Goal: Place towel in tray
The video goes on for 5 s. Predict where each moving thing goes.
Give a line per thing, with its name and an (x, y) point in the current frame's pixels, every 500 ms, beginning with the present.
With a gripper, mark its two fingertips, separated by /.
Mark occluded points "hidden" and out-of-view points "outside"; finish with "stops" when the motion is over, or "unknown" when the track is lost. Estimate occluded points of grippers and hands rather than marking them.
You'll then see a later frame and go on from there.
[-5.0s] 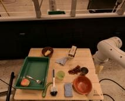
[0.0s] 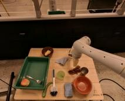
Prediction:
robot's right gripper: (74, 66)/(71, 54) (72, 66)/(70, 54) (72, 66)/(69, 54) (71, 63)/(67, 51) (69, 62)/(64, 51) (68, 63)/(63, 52) (66, 64)/(62, 54) (65, 65)/(61, 55) (65, 66)/(61, 56) (65, 66)/(61, 57) (66, 66)/(61, 57)

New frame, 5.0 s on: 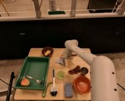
gray towel: (62, 61) (60, 62) (58, 62) (56, 62) (55, 63) (53, 63) (51, 63) (50, 64) (48, 64) (46, 64) (45, 64)
robot's right gripper: (66, 66)/(61, 57) (65, 65)/(62, 59) (64, 62)/(64, 61) (65, 62)/(65, 61) (67, 60)/(66, 59) (66, 59)/(66, 58) (64, 58)/(64, 58) (61, 59)/(61, 58) (57, 60)/(56, 59) (52, 61)/(51, 61) (48, 63)/(47, 63)

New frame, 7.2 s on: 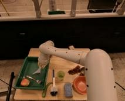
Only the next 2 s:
gray towel: (38, 71) (38, 71) (36, 71) (35, 70) (34, 70)
robot's right gripper: (42, 69)/(40, 68) (41, 69)/(40, 69) (39, 69)/(39, 69) (37, 68)/(37, 68) (39, 69)/(33, 67)

